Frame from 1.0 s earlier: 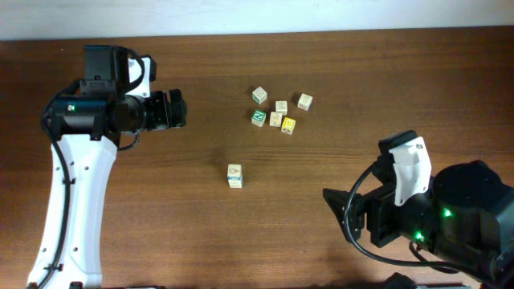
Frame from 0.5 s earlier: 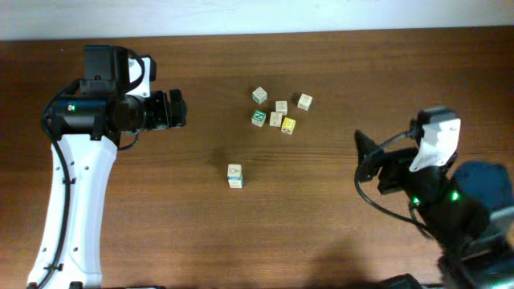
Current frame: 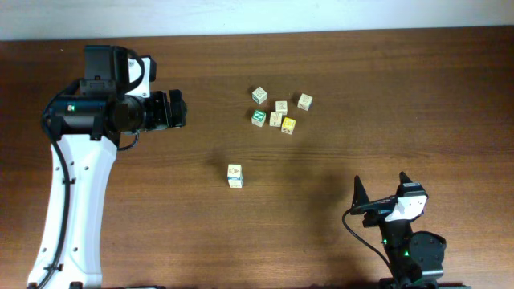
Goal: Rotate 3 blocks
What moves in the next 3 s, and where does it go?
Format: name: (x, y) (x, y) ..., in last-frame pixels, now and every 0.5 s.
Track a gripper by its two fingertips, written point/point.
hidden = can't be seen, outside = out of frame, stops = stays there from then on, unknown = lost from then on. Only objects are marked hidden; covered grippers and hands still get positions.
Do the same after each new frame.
robot's left gripper: (143, 114)/(185, 108) (143, 114)/(185, 108) (129, 103)/(178, 116) (140, 177)/(183, 186) stops

